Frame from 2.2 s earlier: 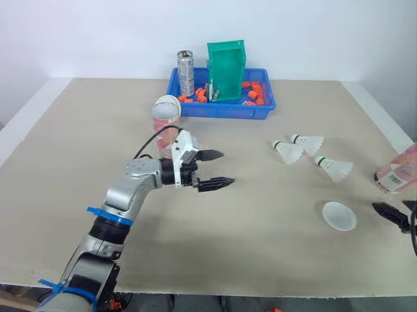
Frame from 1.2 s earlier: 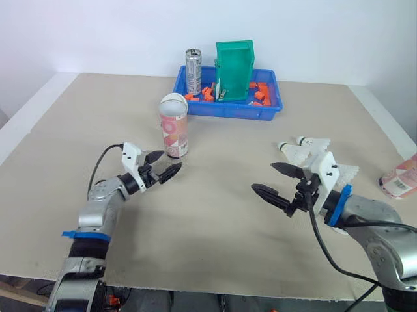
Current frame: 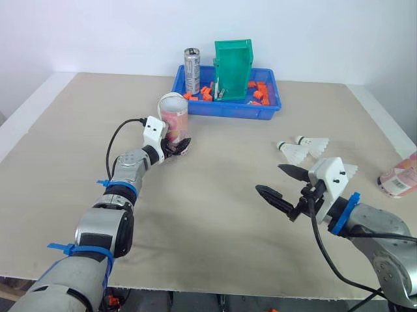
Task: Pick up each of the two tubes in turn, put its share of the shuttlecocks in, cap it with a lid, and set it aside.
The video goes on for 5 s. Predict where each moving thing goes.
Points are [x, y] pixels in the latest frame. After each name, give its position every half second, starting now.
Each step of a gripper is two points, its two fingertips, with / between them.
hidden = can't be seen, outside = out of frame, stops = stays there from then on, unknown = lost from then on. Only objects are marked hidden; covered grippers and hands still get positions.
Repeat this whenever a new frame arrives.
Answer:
pink shuttlecock tube: [175, 126] [173, 129] [169, 153] [161, 182] [159, 185] [158, 185] [161, 184] [164, 183] stops
white shuttlecock: [290, 152] [290, 152] [290, 152] [290, 152] [281, 153] [239, 155] [208, 163] [181, 173] [169, 177] stops
left gripper: [171, 129]/[191, 138] [171, 132]/[185, 144] [170, 156]/[172, 175] [162, 184]/[158, 204] [160, 186]/[156, 207] [160, 186]/[156, 207] [162, 185]/[158, 206] [165, 184]/[162, 205] stops
right gripper: [278, 166]/[255, 187] [283, 163]/[259, 181] [291, 160]/[267, 170] [290, 158]/[272, 163] [279, 155]/[266, 157] [236, 162]/[231, 166] [234, 153]/[228, 168] [242, 139]/[235, 168] [324, 151]/[300, 171] [357, 171]/[328, 180] [345, 173]/[329, 177]

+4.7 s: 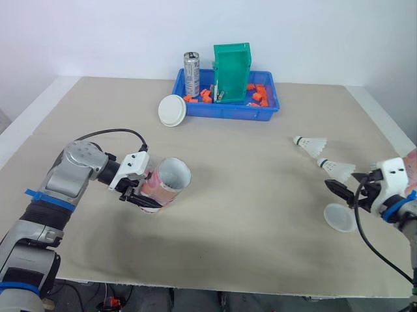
pink shuttlecock tube: [164, 185] [165, 185] [166, 185] [168, 184] stops
white shuttlecock: [336, 169] [339, 168] [278, 160] [222, 157] [190, 170] [183, 173] [181, 174] [180, 174] stops
white shuttlecock: [310, 144] [310, 144] [310, 144] [310, 144] hidden hidden hidden [303, 146] [265, 153] [227, 160] [196, 166]
right gripper: [351, 174]/[324, 181] [341, 172]/[332, 174] [284, 167]/[278, 171] [232, 162]/[229, 170] [201, 157]/[203, 180] [234, 154]/[230, 173] [283, 151]/[272, 163] [315, 150]/[298, 157] [276, 157]/[265, 164] [237, 165]/[231, 171] [206, 168]/[205, 176]

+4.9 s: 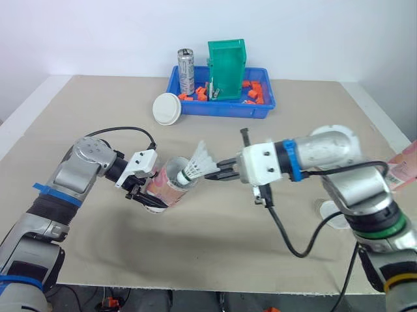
pink shuttlecock tube: [170, 185] [170, 185] [171, 184] [174, 182] [174, 182] [175, 181] [212, 169] [231, 186] [229, 185] [227, 182] [226, 180]
white shuttlecock: [197, 165] [188, 170] [181, 174] [183, 173] [185, 172] [186, 170] [216, 152] [235, 173] [232, 172] [230, 169] [229, 167]
translucent plastic lid: [340, 216] [340, 216] [340, 216] hidden hidden [340, 216] [340, 216] [340, 216] [339, 214] [339, 212] [276, 175]
left gripper: [171, 186]/[167, 207] [172, 186]/[168, 207] [173, 185]/[169, 206] [175, 183]/[171, 204] [176, 183]/[172, 204] [177, 182]/[173, 203] [212, 171]/[217, 192] [233, 186]/[238, 207] [232, 185]/[237, 205] [230, 182]/[235, 203] [228, 180]/[234, 201]
right gripper: [206, 170]/[204, 177] [207, 159]/[207, 170] [204, 154]/[206, 167] [183, 172]/[185, 177] [176, 168]/[177, 173] [199, 139]/[201, 144] [280, 154]/[283, 170] [334, 176]/[339, 199] [333, 188]/[336, 208] [334, 196]/[334, 204] [268, 156]/[269, 161]

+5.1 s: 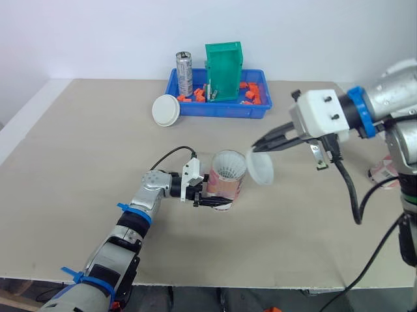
pink shuttlecock tube: [226, 180] [224, 181] [224, 182] [223, 182] [223, 182] [222, 182] [220, 182] [221, 182] [222, 183] [222, 185] [217, 188]
translucent plastic lid: [260, 166] [234, 163] [231, 164] [229, 165] [226, 166] [225, 166] [224, 167] [224, 166] [224, 167] [224, 169] [219, 173]
left gripper: [228, 180]/[233, 201] [226, 182]/[231, 203] [225, 182]/[230, 203] [225, 183]/[229, 204] [224, 183]/[229, 204] [223, 183]/[228, 204] [222, 183]/[226, 204] [222, 183]/[227, 204] [217, 183]/[220, 206] [182, 180]/[182, 206] [168, 171]/[170, 201]
right gripper: [251, 146]/[253, 151] [220, 148]/[223, 152] [216, 149]/[223, 156] [212, 150]/[223, 160] [208, 151]/[223, 164] [215, 158]/[220, 163] [215, 168]/[218, 171] [243, 147]/[242, 169] [261, 147]/[254, 180] [240, 176]/[231, 205] [219, 181]/[209, 209]

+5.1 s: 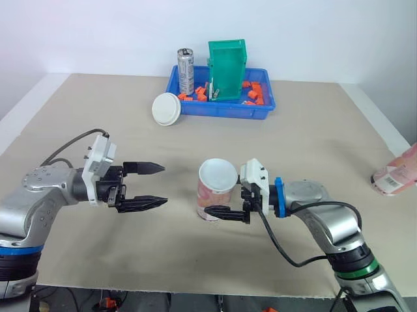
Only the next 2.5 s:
pink shuttlecock tube: [216, 189] [235, 172] [351, 151] [356, 157] stops
translucent plastic lid: [218, 174] [240, 155] [366, 132] [377, 138] stops
left gripper: [166, 169]/[168, 200] [192, 144]/[194, 177] [242, 124]/[253, 151] [241, 132]/[252, 158] [219, 135]/[230, 158] [176, 159]/[188, 179]
right gripper: [215, 182]/[204, 210] [231, 166]/[222, 187] [352, 146]/[332, 156] [356, 162]/[331, 170] [345, 185]/[319, 193] [316, 182]/[296, 200]

